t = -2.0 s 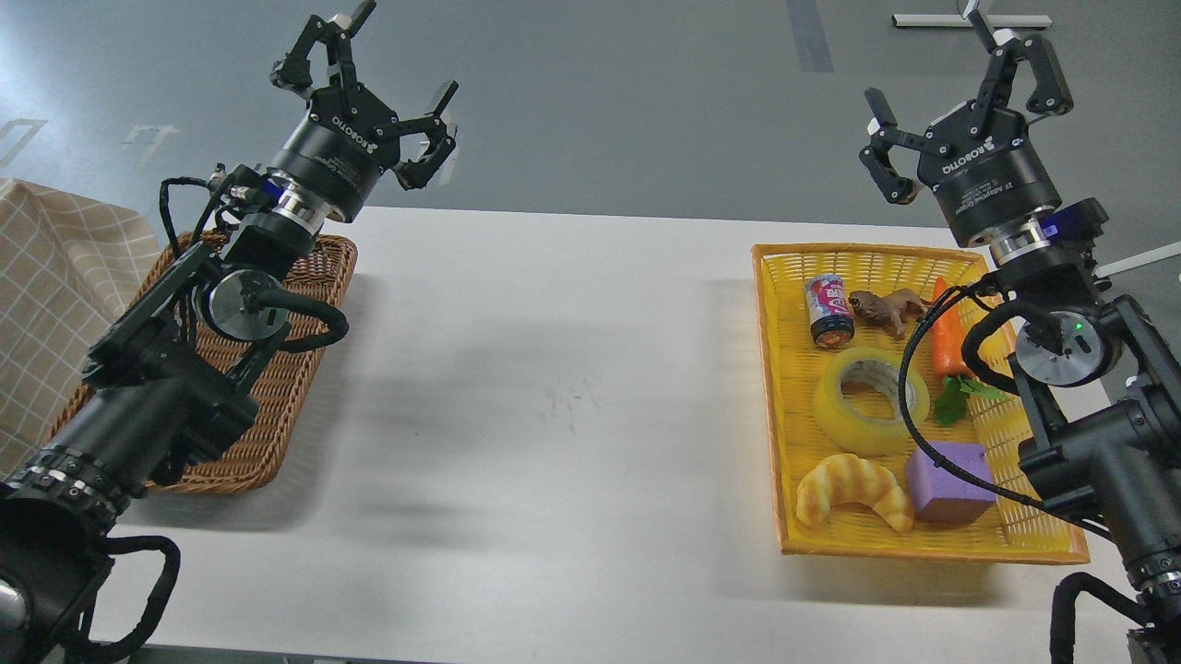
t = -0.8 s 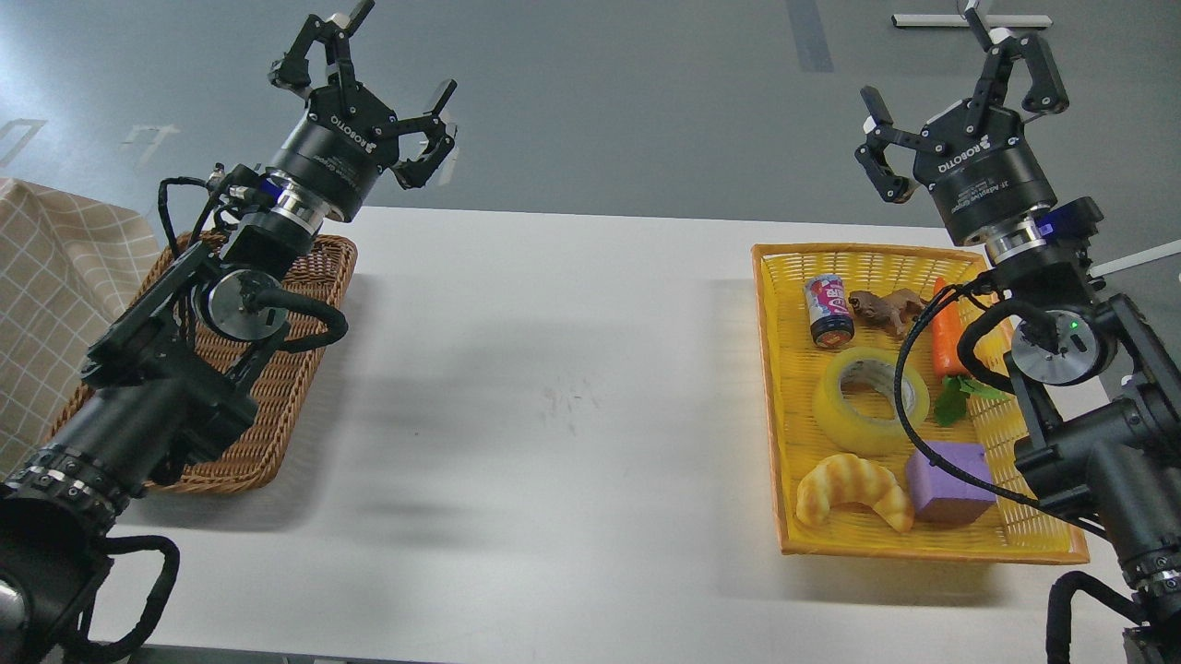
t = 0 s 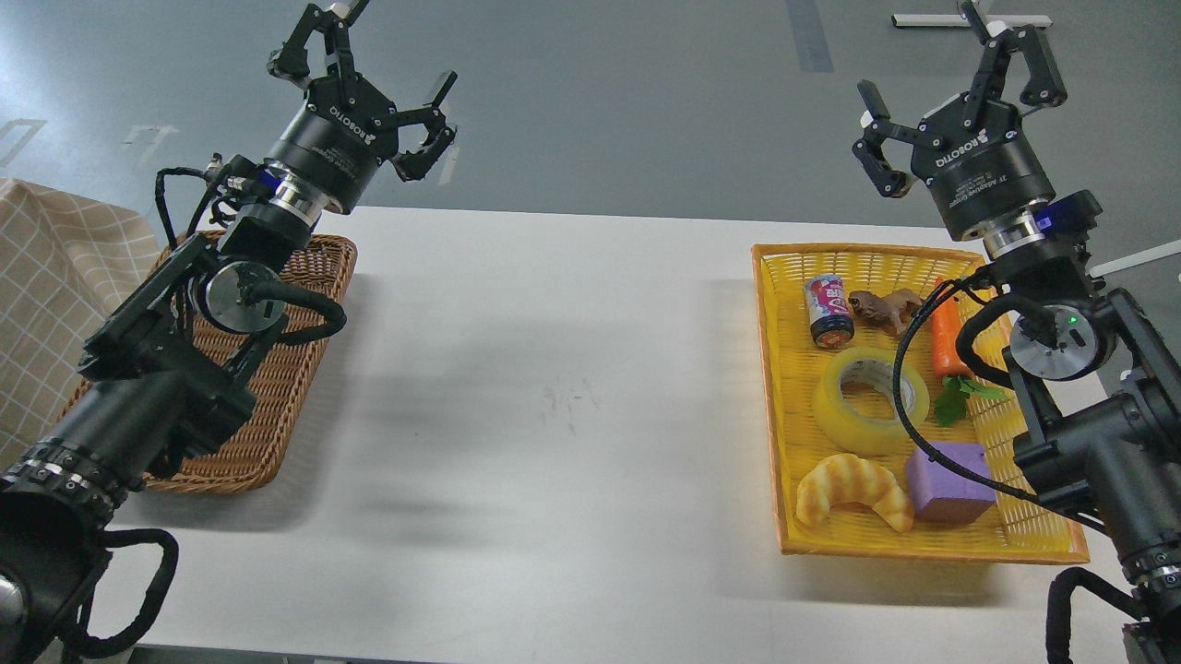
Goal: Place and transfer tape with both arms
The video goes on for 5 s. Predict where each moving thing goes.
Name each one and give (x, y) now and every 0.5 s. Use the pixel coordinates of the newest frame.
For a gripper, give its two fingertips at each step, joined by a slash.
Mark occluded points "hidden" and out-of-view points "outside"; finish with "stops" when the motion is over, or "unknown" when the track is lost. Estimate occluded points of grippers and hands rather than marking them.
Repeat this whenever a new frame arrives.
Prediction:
robot's left gripper: outside/(443, 69) outside/(444, 65) outside/(442, 66) outside/(442, 63) outside/(445, 52) outside/(439, 30) outside/(429, 22) outside/(426, 21) outside/(423, 18) outside/(416, 13) outside/(414, 13)
robot's right gripper: (971, 4)/(872, 76) outside/(870, 69) outside/(874, 68) (907, 17)/(858, 107) (896, 188)/(929, 230) (928, 271)/(992, 278) (914, 332)/(983, 320) (889, 338)/(956, 326) (876, 378)/(940, 361) (880, 382)/(944, 365) (875, 396)/(925, 382)

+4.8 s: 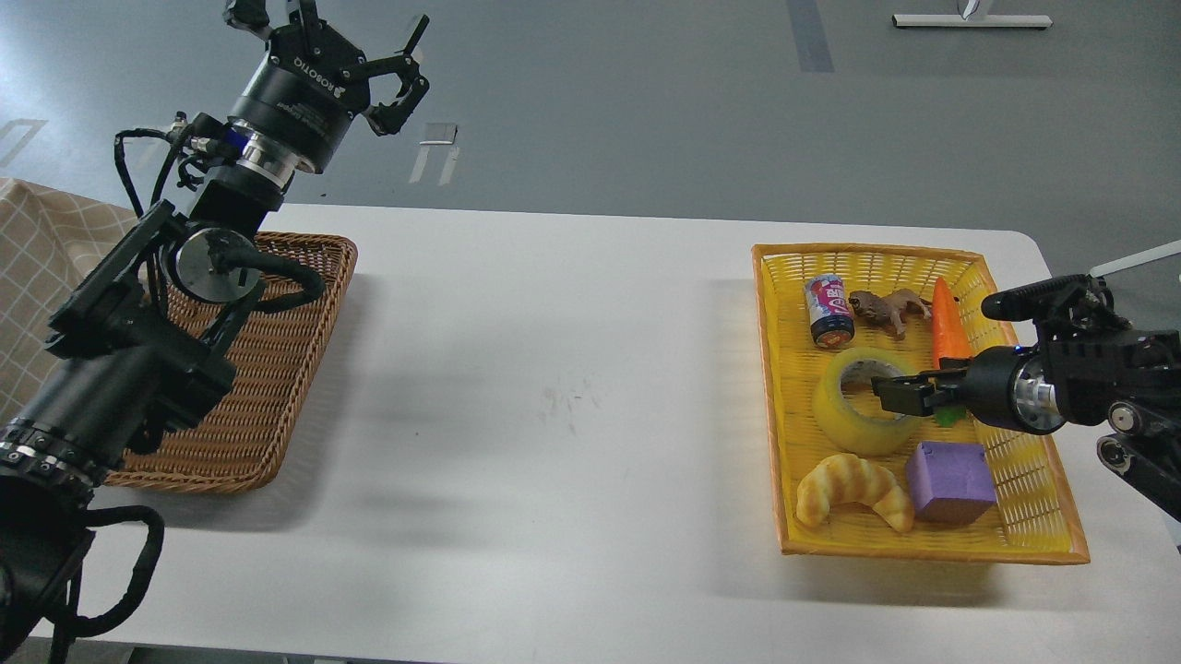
yellow tape roll: (871, 400) (867, 406) (865, 367) (809, 294) (679, 291) (603, 338) (574, 372) (583, 385) (592, 392) (599, 401) (602, 404)
robot's left gripper: outside/(414, 13) outside/(413, 13) outside/(416, 16) outside/(419, 14) outside/(435, 9) outside outside outside outside outside outside
robot's right gripper: (875, 386)/(932, 371) (884, 398)/(907, 392) (889, 379)/(889, 379) (883, 239)/(883, 239) (712, 267)/(712, 267) (614, 319)/(614, 319) (584, 356)/(584, 356) (611, 362)/(611, 362) (605, 380)/(625, 366) (595, 391)/(646, 354) (605, 305)/(663, 274)

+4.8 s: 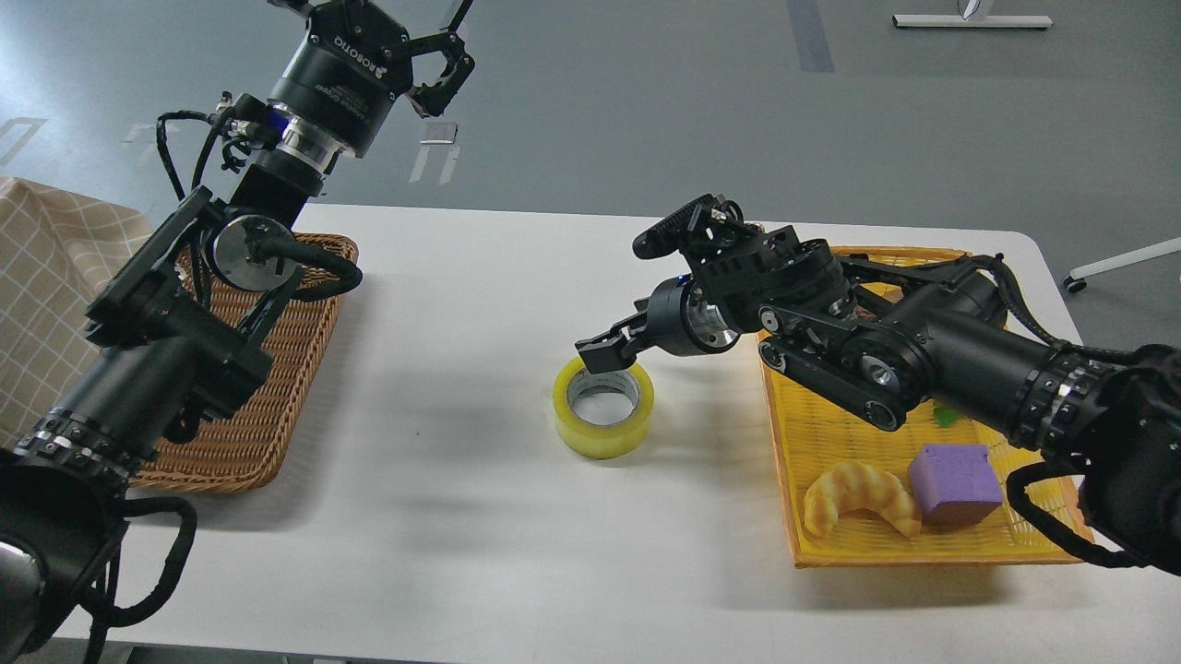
robot's left gripper: outside outside/(457, 4) outside/(456, 5) outside outside outside/(428, 11) outside/(481, 66) (569, 125)/(531, 152) (585, 268)/(528, 247) (623, 324)/(566, 280) (620, 354)/(565, 310)
robot's right gripper: (582, 351)/(637, 314) (648, 193)/(711, 174) outside/(827, 18) outside outside outside outside/(949, 22) (1058, 21)/(946, 86) (1074, 28)/(959, 91) (1082, 35)/(967, 95) (1079, 40)/(965, 100)

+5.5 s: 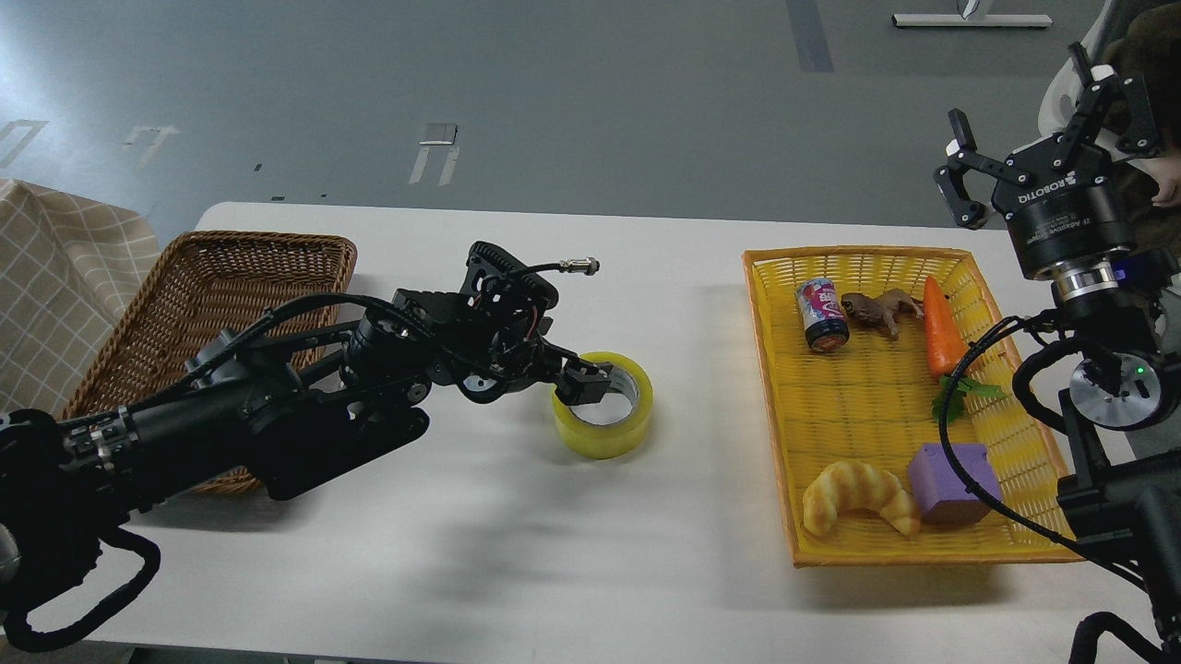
yellow tape roll: (602, 404) (602, 404) (602, 400) (602, 373) (533, 319) (409, 277) (286, 234) (233, 277) (218, 324) (210, 356) (218, 367)
robot's left gripper: (609, 371)/(554, 330) (606, 382)/(559, 346) (585, 373)/(585, 373) (581, 356)/(581, 356) (533, 243)/(533, 243) (361, 195)/(361, 195) (233, 190)/(233, 190) (194, 260)/(194, 260) (181, 303)/(181, 303) (172, 339)/(172, 339) (209, 356)/(142, 346)

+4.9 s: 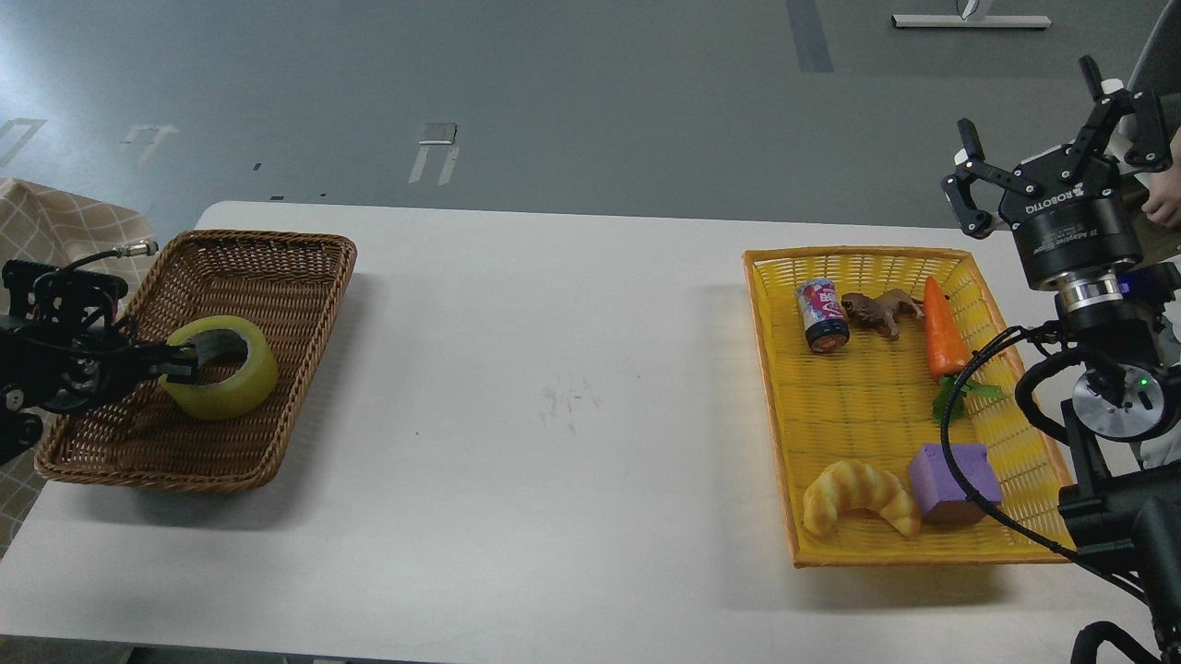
robot's left gripper: (190, 353)/(169, 350) (213, 329)/(144, 327) (275, 91)/(220, 123) outside outside/(515, 22) outside/(486, 30) outside/(488, 32) outside/(502, 49) outside/(512, 44) outside/(498, 37) outside/(457, 20)
robot's right gripper: (1088, 59)/(974, 115) (1089, 62)/(975, 118) (1090, 60)/(975, 115) (1110, 46)/(991, 103) (1139, 43)/(1016, 100) (1154, 40)/(1030, 100) (1159, 33)/(1035, 95) (1043, 67)/(952, 141) (1094, 25)/(1014, 116) outside/(1032, 55) outside/(1004, 57)

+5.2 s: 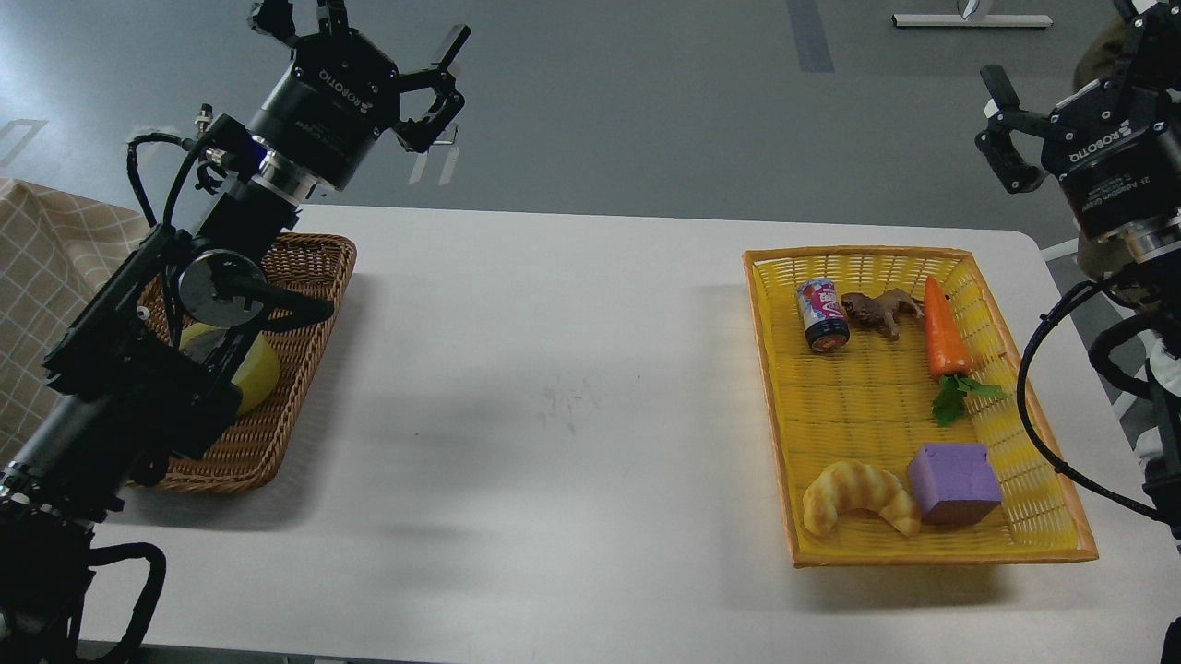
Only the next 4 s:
robot's left gripper: outside/(454, 22) outside/(442, 18) outside/(440, 18) outside/(423, 8) outside outside/(418, 2) outside/(415, 0) stops
robot's right gripper: outside/(997, 58) outside/(1020, 35) outside/(1023, 31) outside/(998, 38) outside/(1012, 34) outside/(1010, 37) stops

